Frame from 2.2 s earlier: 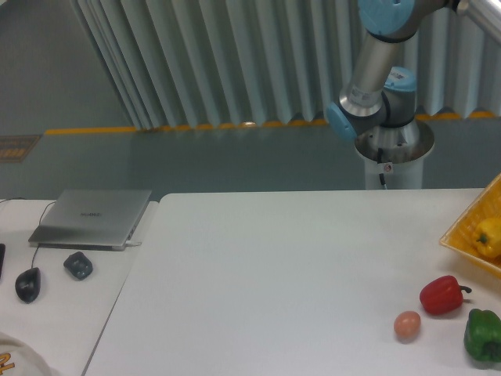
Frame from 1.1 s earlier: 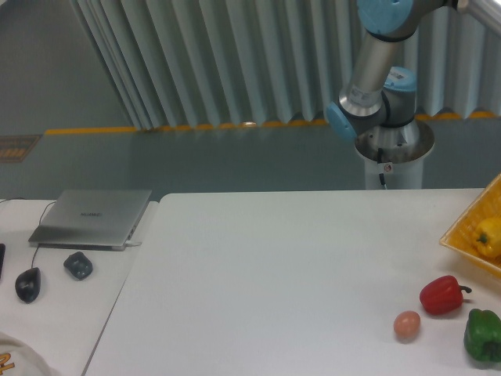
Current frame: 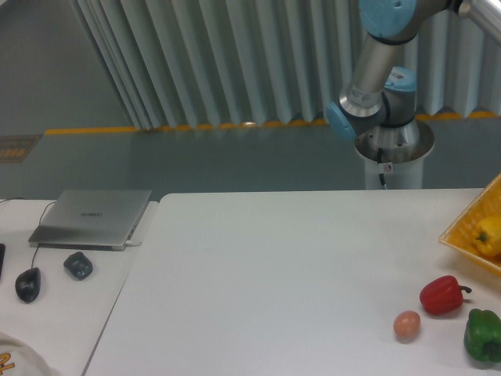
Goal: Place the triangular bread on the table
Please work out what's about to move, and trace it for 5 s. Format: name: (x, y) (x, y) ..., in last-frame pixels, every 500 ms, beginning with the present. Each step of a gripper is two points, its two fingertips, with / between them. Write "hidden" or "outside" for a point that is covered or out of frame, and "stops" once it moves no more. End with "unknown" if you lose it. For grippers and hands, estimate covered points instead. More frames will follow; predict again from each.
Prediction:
triangular bread: hidden hidden hidden hidden (492, 251) (463, 272) (427, 293) (393, 315) (376, 324) (372, 348) (372, 354)
gripper: outside outside outside outside outside (481, 269)/(478, 267) (438, 291)/(435, 290) (408, 309)/(405, 308) (392, 320)/(384, 317) (413, 323)/(366, 305) (414, 323)/(366, 305)

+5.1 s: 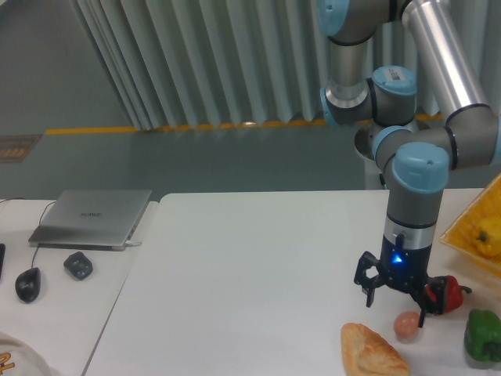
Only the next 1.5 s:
gripper: (421, 323)/(373, 305) (431, 313)/(389, 293) (441, 300)/(404, 277) (459, 287)/(428, 259)

